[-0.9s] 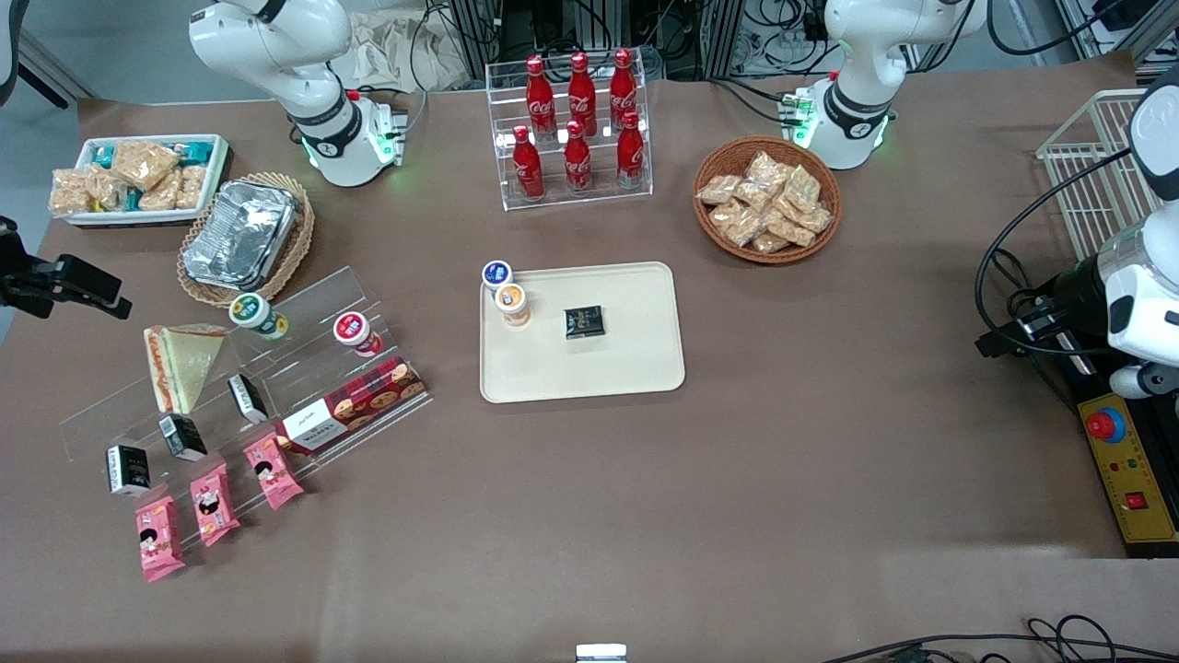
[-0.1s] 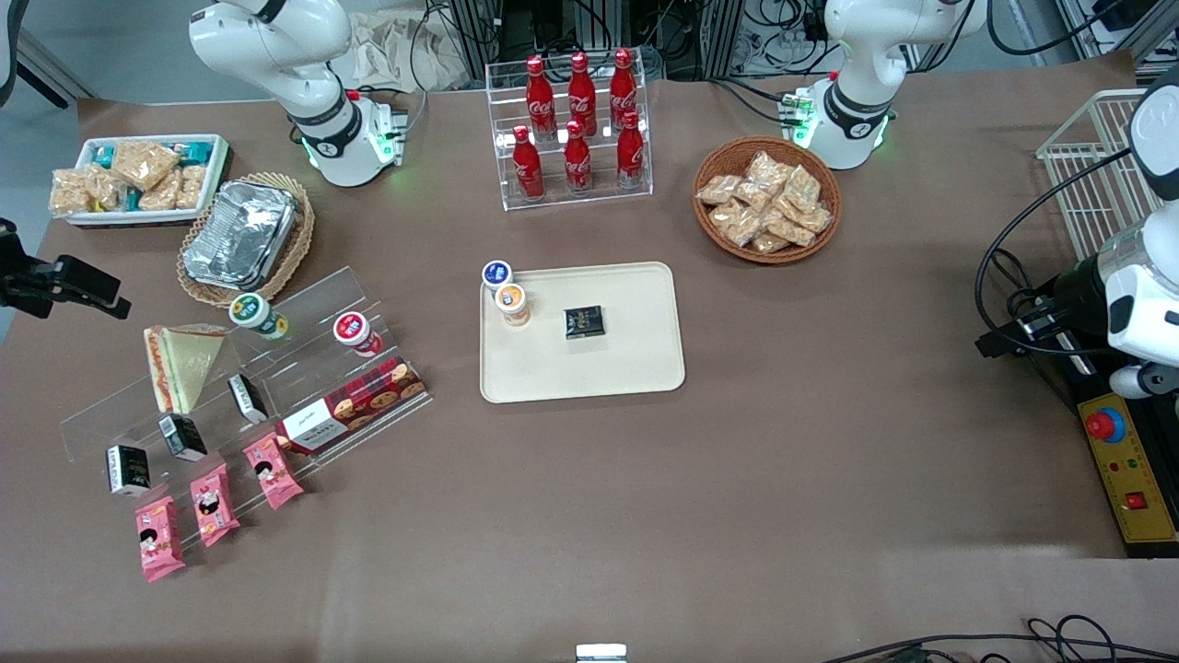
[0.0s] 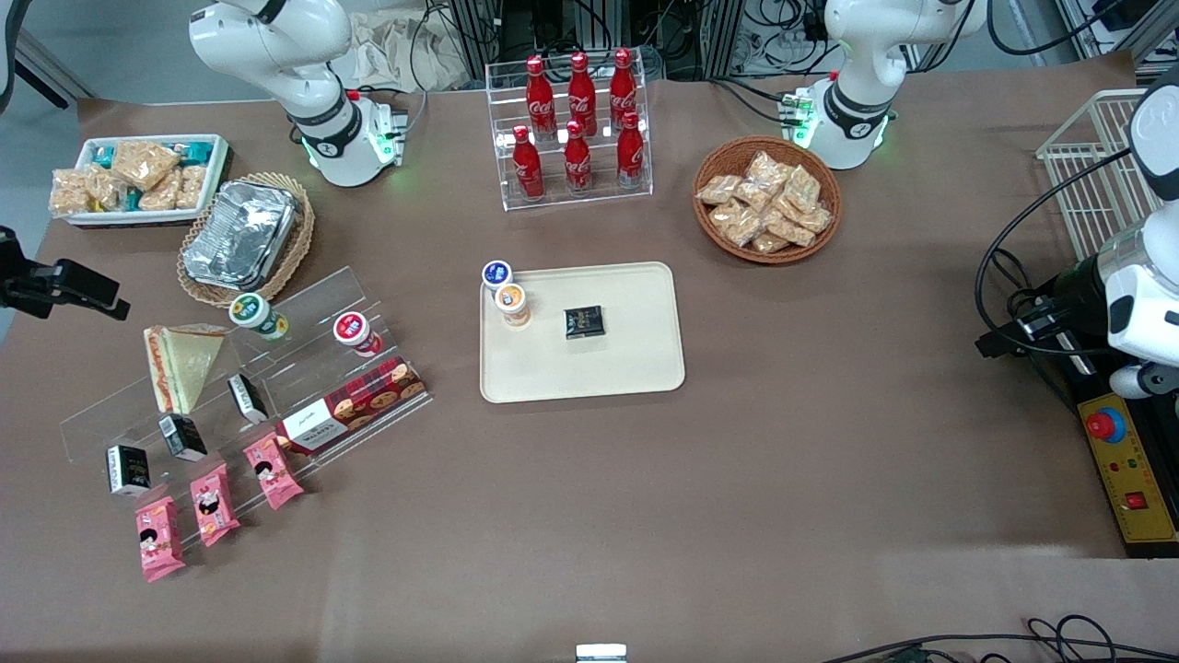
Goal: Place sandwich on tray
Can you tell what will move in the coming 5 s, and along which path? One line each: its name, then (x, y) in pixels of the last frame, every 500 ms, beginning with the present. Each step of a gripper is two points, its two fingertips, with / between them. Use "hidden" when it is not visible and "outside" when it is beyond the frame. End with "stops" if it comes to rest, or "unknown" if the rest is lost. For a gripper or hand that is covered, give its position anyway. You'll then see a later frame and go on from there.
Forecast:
wrapped triangular sandwich: (181, 363) (181, 363) (181, 363) (181, 363) (181, 363) (181, 363) (181, 363) (181, 363) (180, 363) (177, 366) (145, 358)
gripper: (55, 311)/(125, 313) (3, 304)/(70, 314) (0, 300)/(61, 313) (31, 315)/(89, 323) (83, 331)/(134, 339) (122, 348)/(169, 356) (141, 351)/(186, 360) (150, 353)/(194, 361) (164, 356)/(192, 362) (169, 360)/(186, 362) (131, 345)/(143, 341)

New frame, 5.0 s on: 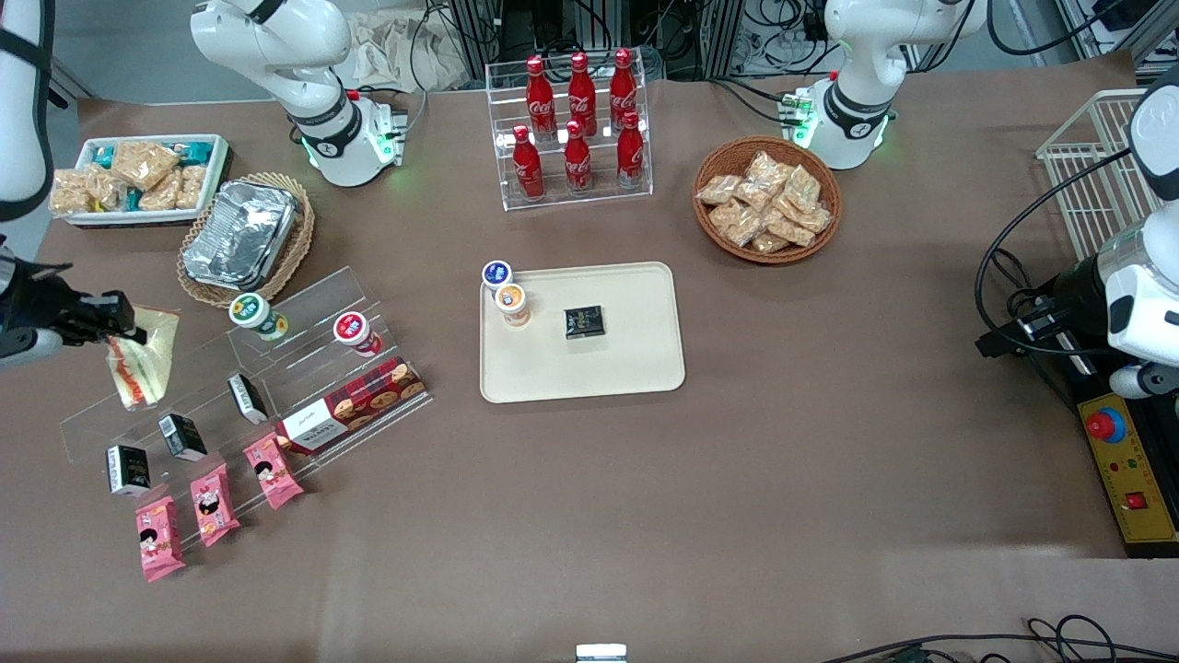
wrapped triangular sandwich: (142, 357) (259, 339) (389, 331) (506, 324) (546, 323) (567, 336) (571, 357) (571, 367) stops
gripper: (133, 343)/(145, 339) (238, 324)/(250, 316) (375, 312)/(383, 301) (485, 316)/(490, 305) (544, 317)/(546, 307) (562, 326)/(565, 317) (563, 353)/(565, 344) (565, 369)/(571, 346) (539, 359)/(559, 319) (443, 318)/(491, 288) (281, 296)/(355, 282)

